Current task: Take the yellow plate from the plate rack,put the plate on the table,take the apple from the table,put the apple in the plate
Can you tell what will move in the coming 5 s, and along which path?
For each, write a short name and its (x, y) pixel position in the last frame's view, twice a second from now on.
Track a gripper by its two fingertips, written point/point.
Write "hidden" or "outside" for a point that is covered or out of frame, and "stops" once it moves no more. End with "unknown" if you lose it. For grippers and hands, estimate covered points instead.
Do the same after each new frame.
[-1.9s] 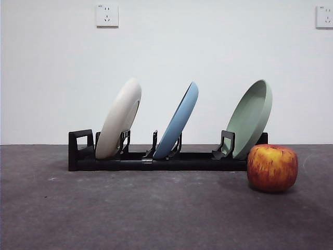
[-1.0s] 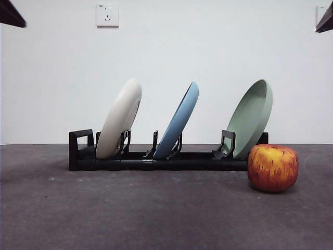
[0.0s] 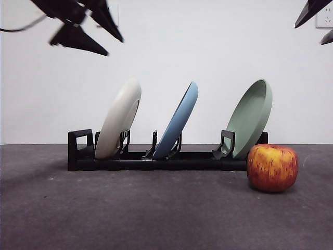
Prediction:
pale yellow plate: (119, 119) (119, 119) (121, 118) (119, 100) (112, 51) (109, 19) (125, 52) (142, 130) (145, 179) (146, 187) (146, 187)
left gripper: (108, 55)/(123, 42) (125, 82)/(140, 73) (132, 83)/(140, 79) (137, 66)/(140, 65) (138, 41)/(142, 40) outside outside (176, 114)/(181, 117) (176, 174)/(186, 181) (174, 137)/(202, 145) outside
right gripper: (295, 27)/(321, 44) (295, 27)/(321, 44) (295, 27)/(321, 44) (295, 28)/(321, 44) (295, 28)/(321, 45) (296, 28)/(321, 45) (296, 28)/(321, 45) (296, 28)/(321, 45) (294, 29)/(320, 47) (276, 23)/(313, 48) (247, 99)/(293, 108)

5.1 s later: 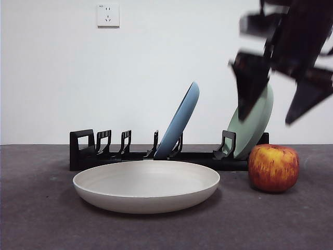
red and yellow apple: (273, 168) (272, 166) (186, 90) (162, 149) (153, 169) stops
right gripper: (242, 120)/(288, 124) (255, 183)/(293, 177) (164, 103)/(203, 104) (140, 166)/(179, 162) (127, 183)/(174, 176) (133, 108)/(184, 111) (212, 11)/(232, 16) (282, 17)/(284, 19) (303, 64)/(305, 68) stops

